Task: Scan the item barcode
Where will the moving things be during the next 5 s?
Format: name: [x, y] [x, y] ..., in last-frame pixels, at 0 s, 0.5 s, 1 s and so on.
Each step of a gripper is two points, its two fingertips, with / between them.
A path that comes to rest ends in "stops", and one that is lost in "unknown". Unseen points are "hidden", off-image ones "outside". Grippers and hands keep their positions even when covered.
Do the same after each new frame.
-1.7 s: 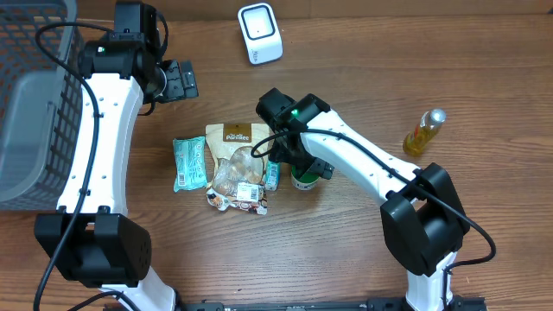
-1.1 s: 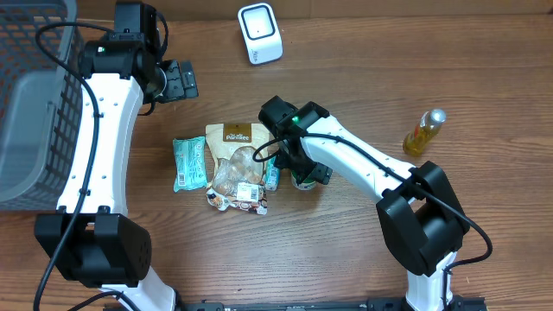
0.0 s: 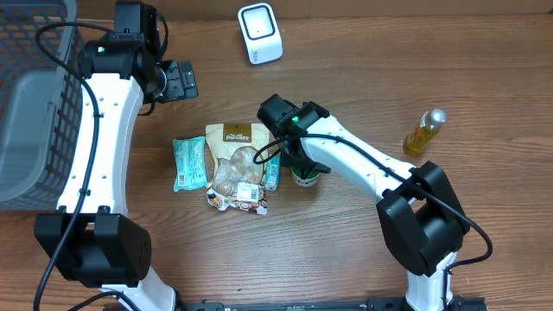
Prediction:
white jar with green lid: [305, 172] [304, 172] [302, 172] [304, 170] [305, 169] [306, 168] [305, 166] [304, 165] [302, 158] stops
robot's right gripper: [298, 159]/[324, 163] [288, 163]/[327, 171] [289, 166]/[319, 173] [288, 164]/[317, 171] [291, 158]/[320, 162] [296, 155]/[326, 156] [291, 162]/[327, 174] [293, 162]/[319, 171] [294, 157]/[317, 164] [295, 158]/[318, 153] [284, 162]/[320, 148]

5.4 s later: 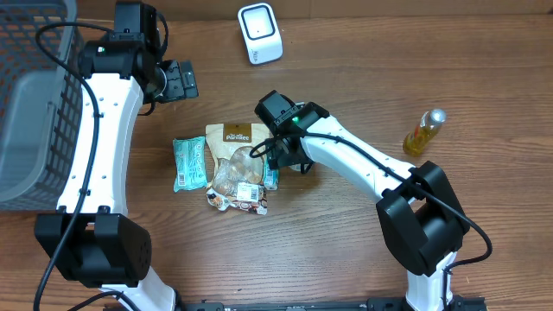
white jar with green lid: [298, 155] [299, 154] [299, 152] [299, 150] [300, 150] [303, 151] [303, 151] [301, 151] [304, 150] [308, 149] [312, 150]
robot's right gripper: [281, 158]/[321, 153] [286, 155]/[319, 160] [290, 155]/[314, 159] [296, 153]/[321, 151] [292, 155]/[331, 149] [291, 147]/[331, 145] [281, 145]/[319, 144] [283, 146]/[318, 145] [293, 150]/[327, 148] [299, 143]/[336, 143] [305, 145]/[328, 146]

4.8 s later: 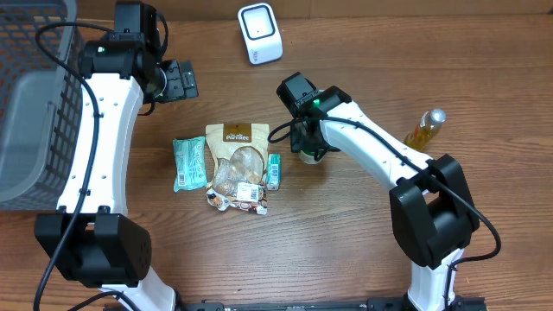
white jar with green lid: [311, 149] [313, 151] [314, 152] [314, 152] [316, 152] [316, 152] [314, 154] [304, 166] [297, 172] [292, 173] [287, 171]
robot's right gripper: [304, 144]/[327, 144] [302, 145]/[333, 147] [296, 145]/[336, 144] [303, 150]/[335, 149] [303, 153]/[335, 152] [308, 154]/[331, 153] [303, 151]/[327, 155] [293, 165]/[315, 175] [283, 166]/[304, 179] [281, 167]/[302, 182] [274, 164]/[292, 183]

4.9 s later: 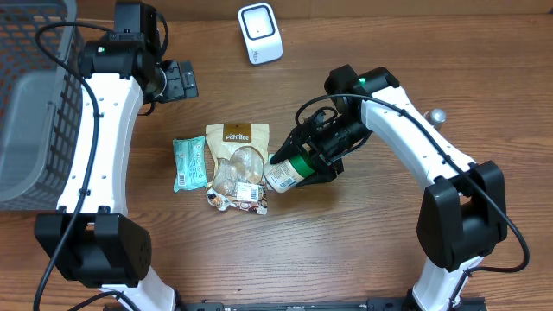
white jar with green lid: [289, 172] [281, 168] [280, 167] [280, 167] [279, 167] [283, 164] [296, 143] [304, 93] [292, 40] [274, 27] [268, 14]
robot's right gripper: [276, 166]/[295, 183] [270, 160]/[286, 181] [269, 159]/[285, 181] [269, 159]/[285, 183] [268, 158]/[284, 183] [268, 155]/[285, 177] [295, 136]/[317, 146] [297, 98]/[322, 99] [282, 41]/[307, 37] [266, 36]/[288, 32] [256, 26]/[277, 21]

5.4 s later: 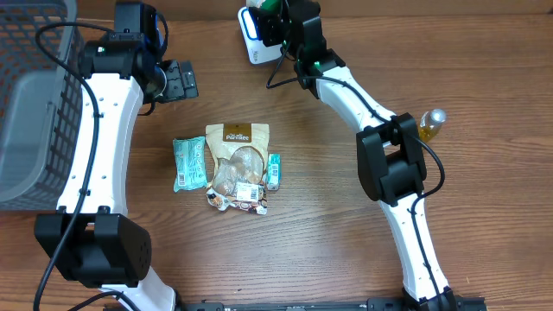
white jar with green lid: [264, 3] [262, 13] [260, 13] [259, 15] [277, 32] [317, 79] [354, 133] [357, 153] [361, 155] [366, 158] [372, 159]
robot's right gripper: [256, 11]/[277, 7] [252, 20]/[272, 18] [253, 20]/[273, 18] [252, 21]/[271, 18] [261, 33]/[283, 32] [321, 106]/[347, 107] [345, 134]/[371, 133] [346, 156]/[371, 155] [345, 152]/[371, 150] [349, 156]/[375, 154] [364, 163]/[392, 161]

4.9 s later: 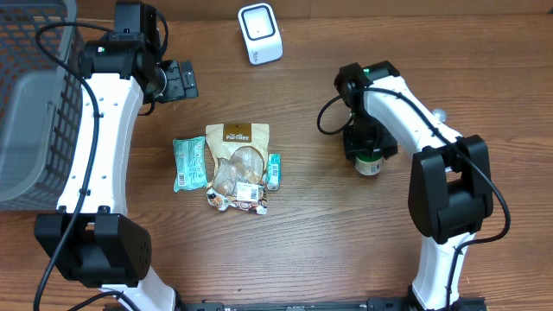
white jar with green lid: [369, 160] [381, 157] [382, 155] [382, 155] [386, 157] [391, 158] [395, 158] stops
robot's right gripper: [361, 162]/[386, 160] [366, 159]/[404, 159] [349, 124]/[392, 125] [345, 143]/[361, 144] [366, 153]/[369, 153] [373, 154]/[379, 154] [333, 151]/[349, 154] [257, 166]/[297, 163] [252, 172]/[291, 166] [262, 176]/[288, 173] [271, 171]/[285, 169]

